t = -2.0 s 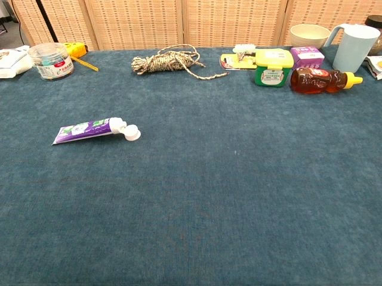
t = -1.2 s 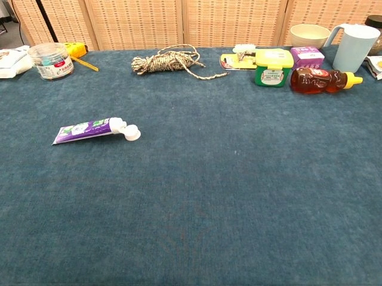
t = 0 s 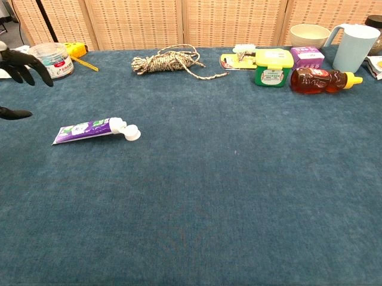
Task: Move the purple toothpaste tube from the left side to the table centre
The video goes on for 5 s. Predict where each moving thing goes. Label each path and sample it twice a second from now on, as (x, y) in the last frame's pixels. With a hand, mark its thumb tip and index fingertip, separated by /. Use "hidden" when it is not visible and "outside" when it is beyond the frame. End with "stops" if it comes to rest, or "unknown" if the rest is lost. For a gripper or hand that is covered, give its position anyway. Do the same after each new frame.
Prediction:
purple toothpaste tube: (94, 129) (94, 129) (94, 129) (94, 128) (93, 129) (92, 113) (108, 86) (149, 69) (174, 64) (201, 65) (224, 69)
left robot hand: (31, 114)/(51, 85) (78, 128)/(96, 101) (101, 139)/(116, 115) (104, 136)/(118, 117) (104, 134)/(114, 119) (105, 119)/(116, 104) (118, 92)/(134, 75) (158, 73)/(177, 54) (186, 67)/(207, 47) (215, 67)/(230, 48) (240, 69)/(253, 50)
right robot hand: outside outside outside outside outside outside outside outside outside (348, 105)/(352, 9) (325, 101)/(332, 9)

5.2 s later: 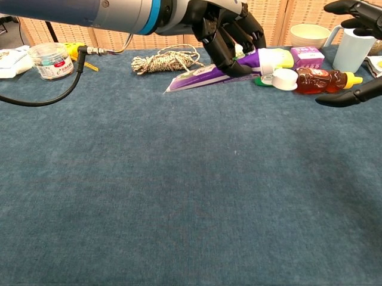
purple toothpaste tube: (233, 71) (242, 73) (245, 69) (246, 71) (245, 80) (238, 89) (235, 89) (210, 78) (215, 71) (230, 70) (246, 69)
left robot hand: (251, 70)/(263, 51) (262, 72)/(272, 53) (266, 68)/(275, 48) (266, 71)/(275, 51) (263, 81)/(272, 62) (258, 92)/(268, 74) (255, 91)/(266, 72) (229, 80)/(242, 61) (233, 74)/(247, 54) (249, 72)/(263, 52) (267, 71)/(279, 51)
right robot hand: (316, 100)/(325, 8) (303, 98)/(313, 9) (296, 100)/(306, 13) (294, 97)/(305, 10) (295, 92)/(306, 3) (292, 89)/(300, 1) (291, 88)/(299, 1) (317, 76)/(336, 2) (370, 62)/(352, 9) (381, 42)/(351, 8) (381, 21)/(348, 5)

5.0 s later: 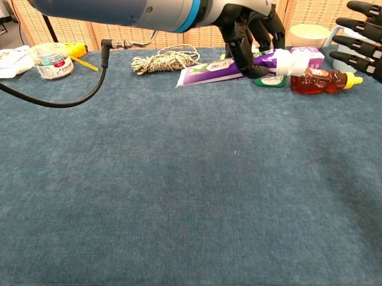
purple toothpaste tube: (246, 69) (261, 69) (270, 71) (279, 72) (287, 73) (291, 74) (289, 74) (288, 75) (288, 75) (281, 70) (249, 82)
left robot hand: (267, 71)/(279, 51) (286, 74)/(297, 53) (293, 77)/(304, 56) (303, 78)/(313, 57) (311, 80)/(321, 58) (315, 82)/(326, 59) (314, 84)/(326, 61) (313, 84)/(327, 61) (315, 84)/(328, 61) (309, 79)/(322, 56) (276, 91)/(289, 70)
right robot hand: (381, 21)/(348, 5) (381, 9)/(338, 12) (381, 3)/(331, 15) (379, 0)/(326, 15) (374, 0)/(323, 15) (368, 0)/(322, 17) (363, 0)/(320, 20) (358, 0)/(318, 20) (358, 0)/(318, 19) (369, 0)/(324, 15) (380, 0)/(339, 7)

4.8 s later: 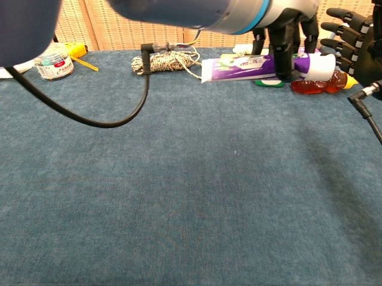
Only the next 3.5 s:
purple toothpaste tube: (268, 67) (220, 104) (222, 138) (231, 156) stops
left robot hand: (296, 76)/(310, 54) (247, 112)/(259, 95) (214, 113)/(235, 98) (158, 85)/(183, 51) (71, 60)/(97, 18) outside outside outside
right robot hand: (378, 0)/(327, 11) (381, 0)/(358, 1) (381, 21)/(367, 9) outside outside outside outside outside

